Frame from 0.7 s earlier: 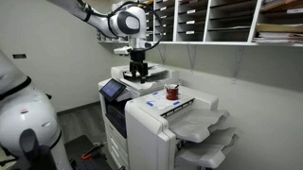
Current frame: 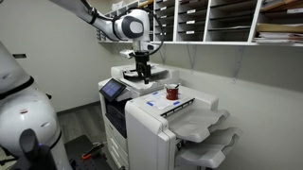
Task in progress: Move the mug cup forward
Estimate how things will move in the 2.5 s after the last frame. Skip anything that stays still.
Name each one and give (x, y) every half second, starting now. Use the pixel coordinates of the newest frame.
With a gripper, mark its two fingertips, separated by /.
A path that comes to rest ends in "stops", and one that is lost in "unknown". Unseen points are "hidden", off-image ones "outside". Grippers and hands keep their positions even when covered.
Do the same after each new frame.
red mug: (172, 93) (172, 93) (172, 93) (172, 93) (168, 92) (164, 91)
gripper: (147, 84)/(141, 80) (167, 87)/(164, 81) (172, 88)/(173, 82) (172, 94)/(174, 90) (170, 94)/(171, 92) (163, 93)/(164, 92)

